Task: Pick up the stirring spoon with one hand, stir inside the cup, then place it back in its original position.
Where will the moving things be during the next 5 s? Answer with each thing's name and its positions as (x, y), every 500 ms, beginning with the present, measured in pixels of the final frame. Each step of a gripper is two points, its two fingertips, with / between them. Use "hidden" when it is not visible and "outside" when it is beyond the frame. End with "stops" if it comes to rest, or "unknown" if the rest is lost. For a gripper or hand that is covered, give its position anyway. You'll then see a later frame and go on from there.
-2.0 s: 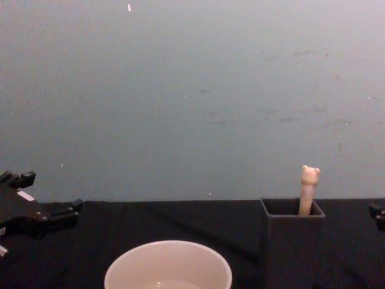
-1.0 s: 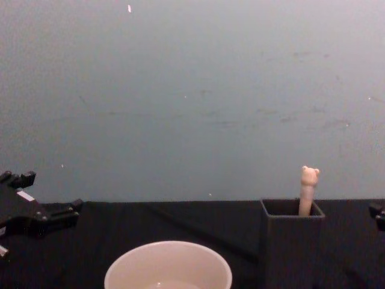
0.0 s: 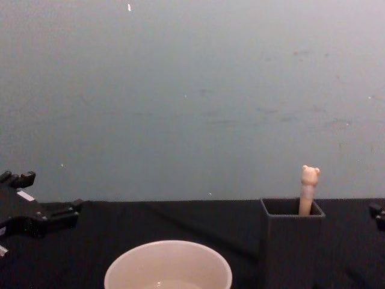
robot's right gripper: (376, 209)/outside (375, 200)/outside (379, 178)/outside (360, 188)/outside (323, 197)/(357, 178) (294, 192)/(330, 175) (287, 191)/(323, 175) (287, 192)/(322, 176) (289, 190)/(320, 176) (297, 186)/(313, 179) (302, 185)/(310, 181)

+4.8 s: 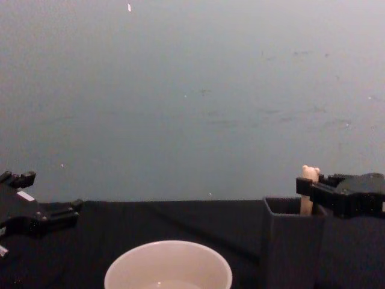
spoon with bear-shaped handle: (303, 227) (304, 227) (309, 196) (313, 148) (293, 122) (260, 149) (229, 197) (197, 246) (167, 253) (162, 239) (188, 226)
robot's right gripper: (302, 185)/(310, 181) (302, 185)/(310, 181) (310, 154)/(318, 152) (326, 96)/(334, 96) (315, 53)/(323, 55) (263, 95)/(271, 96) (224, 161)/(232, 157) (193, 197)/(202, 191) (159, 213)/(169, 205) (148, 193)/(158, 187) (186, 177)/(195, 173)

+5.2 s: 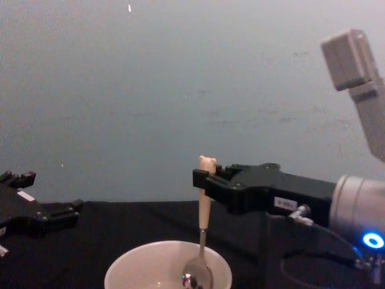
spoon with bear-shaped handle: (203, 225) (197, 246) (164, 249) (170, 223) (204, 230) (181, 247) (154, 245) (168, 227) (194, 230) (181, 234) (169, 222)
robot's right gripper: (199, 177)/(208, 172) (192, 196)/(201, 190) (159, 201)/(169, 195) (166, 175)/(176, 171) (203, 179)/(211, 174) (187, 199)/(196, 192) (145, 196)/(155, 190) (164, 176)/(173, 172) (194, 180)/(203, 176) (165, 182)/(175, 178) (166, 171)/(176, 167)

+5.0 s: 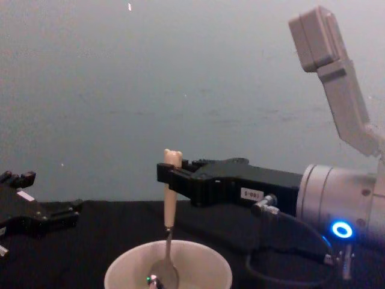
spoon with bear-shaped handle: (169, 222) (189, 228) (210, 182) (276, 124) (317, 131) (311, 171) (305, 209) (302, 229) (302, 232) (298, 231) (296, 231)
robot's right gripper: (166, 171)/(176, 167) (185, 175)/(195, 172) (215, 125)/(224, 125) (289, 70)/(297, 73) (334, 77)/(342, 79) (319, 121)/(327, 121) (310, 164)/(318, 163) (305, 189)/(313, 187) (304, 191)/(312, 189) (299, 192)/(315, 189) (290, 191)/(323, 184)

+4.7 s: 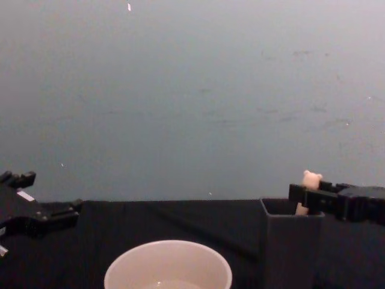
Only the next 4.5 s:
robot's right gripper: (295, 192)/(318, 188) (293, 173)/(330, 167) (346, 122)/outside (353, 218)/outside stops

